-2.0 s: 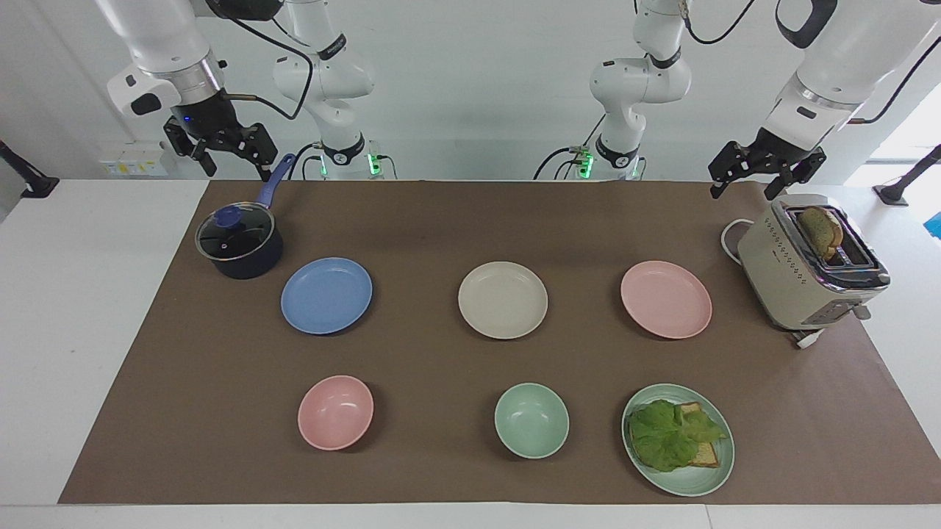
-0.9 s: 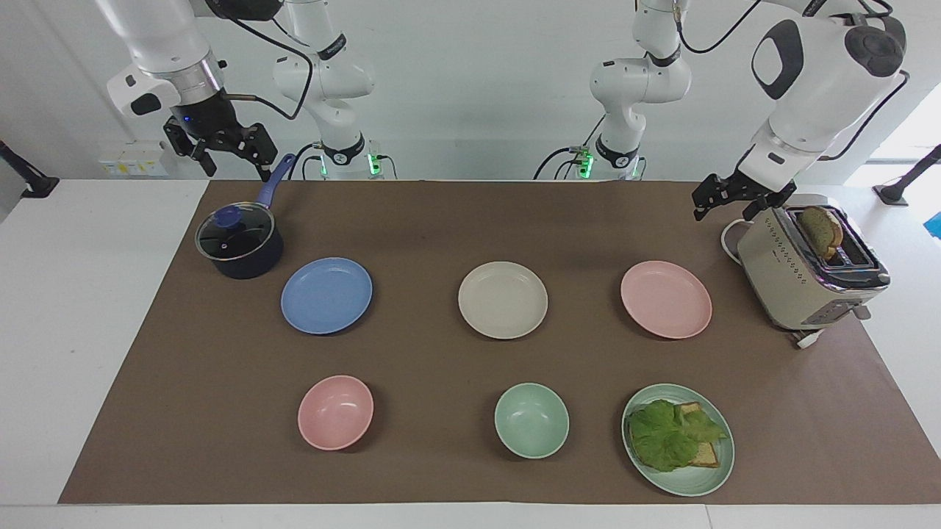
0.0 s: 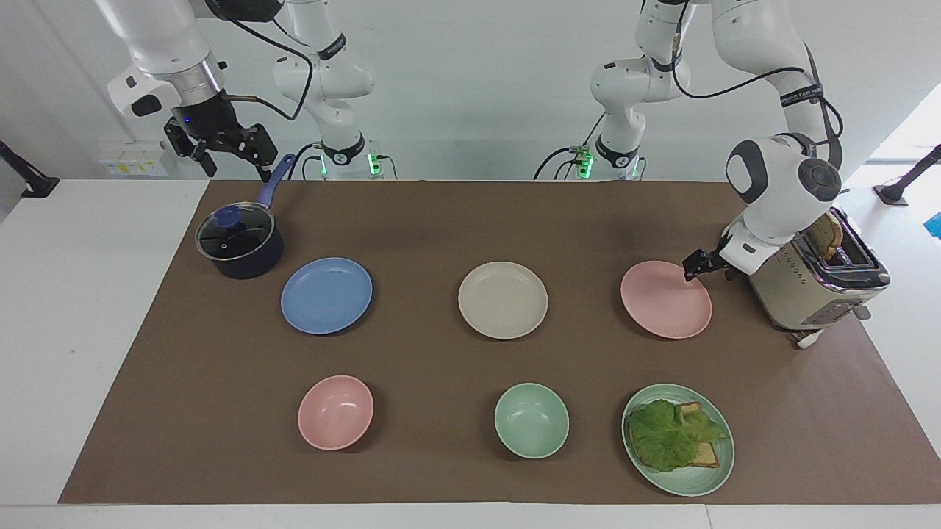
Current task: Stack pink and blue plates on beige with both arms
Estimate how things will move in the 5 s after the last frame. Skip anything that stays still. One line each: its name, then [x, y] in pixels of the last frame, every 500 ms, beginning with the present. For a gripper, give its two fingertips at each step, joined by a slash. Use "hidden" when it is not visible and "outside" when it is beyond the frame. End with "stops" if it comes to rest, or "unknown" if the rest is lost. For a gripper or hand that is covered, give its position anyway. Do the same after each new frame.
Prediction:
pink plate: [666, 300] [666, 300] [666, 300] [658, 288] [641, 273] [578, 269] [513, 277] [502, 291] [503, 298] stops
robot's left gripper: [691, 278]/[729, 277] [685, 289]/[722, 288] [687, 293]/[711, 292] [698, 284]/[701, 284] [689, 264]/[691, 264] [619, 259]/[620, 259] [554, 268]/[556, 268] [540, 282]/[541, 281] [533, 284]/[548, 282] [552, 290]/[588, 285] [647, 294]/[686, 290]

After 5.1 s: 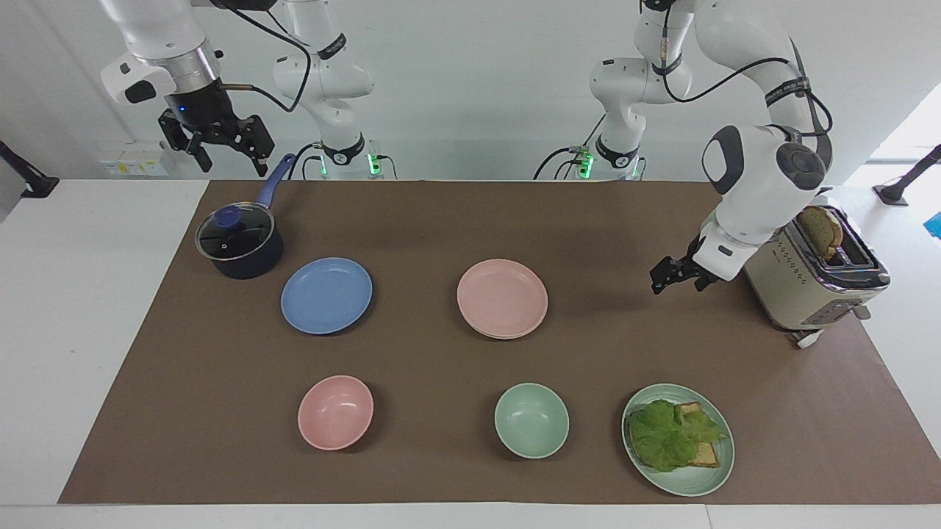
blue plate: [326, 295] [326, 295] [326, 295] [326, 295] [326, 295] [326, 295] [328, 295] [329, 292] [352, 285] [410, 276] [459, 280]
robot's left gripper: [657, 292]/[697, 288] [693, 255]/[738, 252] [705, 228]/[753, 226] [710, 217]/[759, 215] stops
robot's right gripper: [210, 168]/[262, 173] [209, 172]/[262, 174] [217, 193]/[269, 194] [237, 244]/[285, 244] [242, 287]/[286, 285] [260, 308]/[300, 305] [270, 311]/[297, 308] [283, 303]/[285, 303] [289, 286]/[291, 286] [357, 278]/[359, 278] [414, 279]/[416, 278]

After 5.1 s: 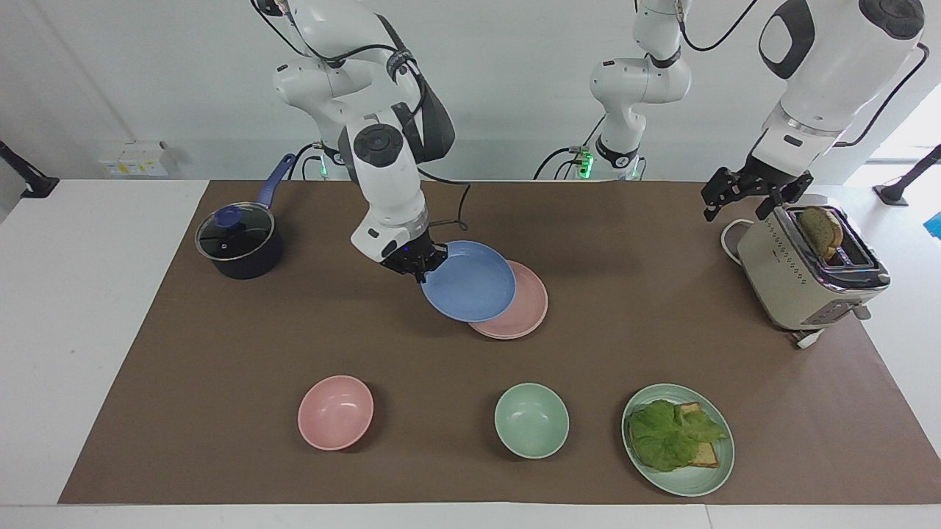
blue plate: [468, 281] [484, 289] [491, 293] [495, 294] stops
robot's right gripper: [421, 280]/[422, 280] [438, 290]/[440, 290] [445, 291]/[447, 291] [451, 294]/[453, 294] [443, 294]/[463, 292] [410, 296]/[453, 292] [348, 272]/[394, 274] [270, 230]/[318, 236] [223, 219]/[270, 225] [198, 176]/[248, 184] [202, 174]/[252, 180]

